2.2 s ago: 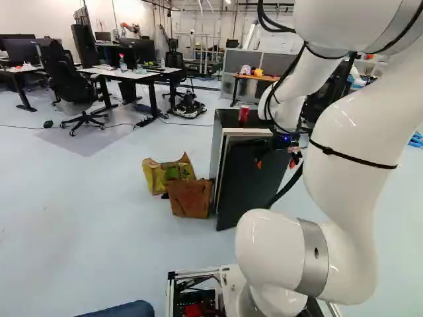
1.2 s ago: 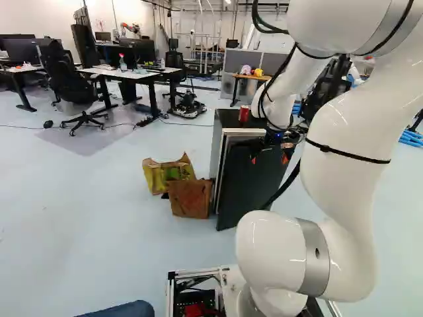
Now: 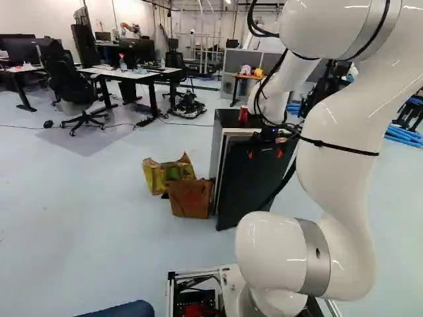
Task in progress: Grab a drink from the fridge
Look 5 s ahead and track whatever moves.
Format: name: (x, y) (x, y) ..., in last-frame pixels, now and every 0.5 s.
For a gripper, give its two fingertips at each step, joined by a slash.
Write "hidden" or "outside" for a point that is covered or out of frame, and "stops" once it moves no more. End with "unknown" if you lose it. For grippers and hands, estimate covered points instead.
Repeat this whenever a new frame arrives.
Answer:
robot's right gripper: (250, 157)/(276, 156) (250, 156)/(276, 155) (249, 153)/(274, 153) (248, 151)/(273, 150) (247, 149)/(271, 148) (246, 147)/(270, 146) (246, 146)/(270, 145) (246, 144)/(269, 143) (246, 146)/(270, 145) (247, 149)/(273, 148) (245, 142)/(270, 141)

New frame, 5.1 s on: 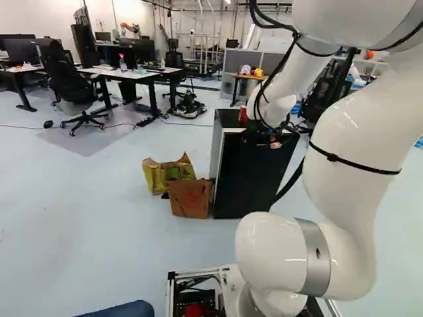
robot's right gripper: (245, 140)/(270, 139) (243, 126)/(268, 125) (240, 113)/(264, 112) (238, 109)/(261, 109) (239, 111)/(262, 112) (239, 110)/(260, 111) (237, 110)/(259, 111) (236, 112)/(257, 113) stops

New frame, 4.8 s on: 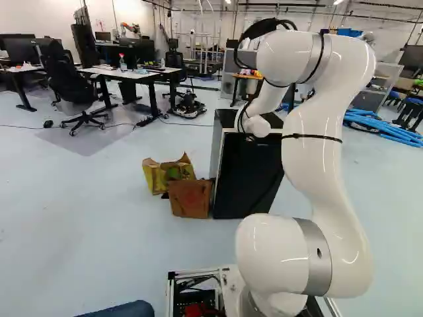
robot's right gripper: (235, 110)/(255, 114) (239, 110)/(250, 112) (241, 109)/(249, 111) (242, 104)/(250, 105) (242, 104)/(249, 106) (239, 105)/(248, 106) (236, 107)/(245, 108) (231, 113)/(241, 114) (228, 123)/(238, 124) (226, 133)/(236, 133) (225, 140)/(235, 140)

